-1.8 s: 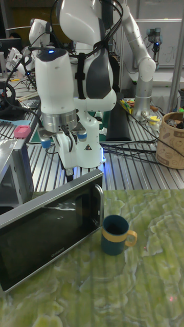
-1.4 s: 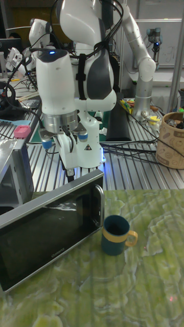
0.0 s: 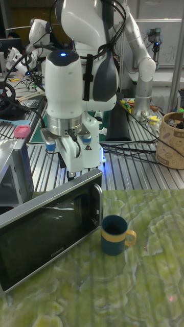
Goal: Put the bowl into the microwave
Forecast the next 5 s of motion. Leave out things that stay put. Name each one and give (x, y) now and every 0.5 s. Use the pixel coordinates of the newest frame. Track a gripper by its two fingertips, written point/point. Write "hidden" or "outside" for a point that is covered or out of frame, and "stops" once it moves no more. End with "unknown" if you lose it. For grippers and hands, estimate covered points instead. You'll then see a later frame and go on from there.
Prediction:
white robot gripper with black fingertips: (71, 184)/(63, 167) (71, 183)/(63, 168) (71, 183)/(63, 169) (70, 181)/(65, 172) (69, 178)/(66, 174) (68, 176)/(67, 175) (69, 173)/(68, 171) (70, 171)/(68, 170) (70, 171)/(67, 170) (77, 169)/(75, 168) (85, 167)/(82, 166)

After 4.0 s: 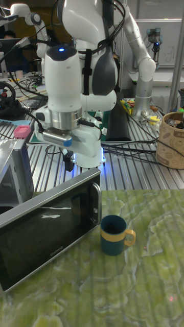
white robot gripper with black fingertips: (70, 171)/(67, 170) (77, 169)/(75, 168) (85, 167)/(82, 166) (93, 166)/(90, 164) (103, 166)/(100, 165) (112, 166)/(110, 165) (117, 171)/(115, 169) (121, 177)/(119, 175) (125, 181)/(122, 180) (131, 187)/(129, 186) (138, 193)/(136, 192)

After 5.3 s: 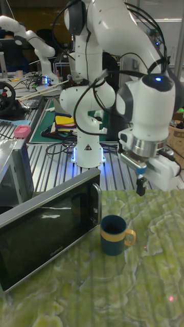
white robot gripper with black fingertips: (141, 195)/(139, 194) (143, 202)/(141, 200) (143, 205)/(141, 203) (143, 210)/(140, 206) (142, 214)/(139, 208) (141, 219)/(138, 209) (141, 223)/(137, 211) (140, 228)/(135, 213) (139, 233)/(134, 214) (139, 237)/(133, 216) (138, 242)/(131, 218)

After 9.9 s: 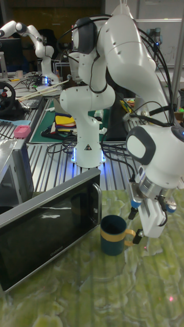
white robot gripper with black fingertips: (135, 243)/(131, 219) (135, 244)/(130, 219) (136, 244)/(130, 219) (138, 244)/(129, 220) (137, 245)/(129, 221) (137, 246)/(128, 221) (137, 246)/(128, 222) (137, 246)/(128, 222) (137, 246)/(128, 222) (137, 246)/(128, 222) (137, 245)/(129, 223)

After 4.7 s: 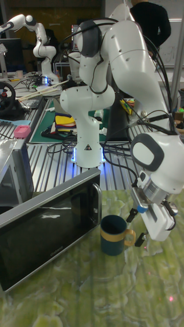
dark teal mug with yellow handle: (115, 235) (114, 235) (114, 235) (114, 235) (113, 235) (114, 234) (118, 230) (126, 223) (133, 215) (132, 208) (128, 201)
white robot gripper with black fingertips: (137, 246)/(128, 222) (136, 244)/(129, 224) (135, 241)/(130, 227) (134, 239)/(130, 229) (133, 236)/(131, 232) (134, 236)/(131, 232) (138, 231)/(136, 226) (146, 222)/(144, 217) (154, 213)/(151, 208) (152, 205)/(149, 200) (147, 197)/(145, 192)

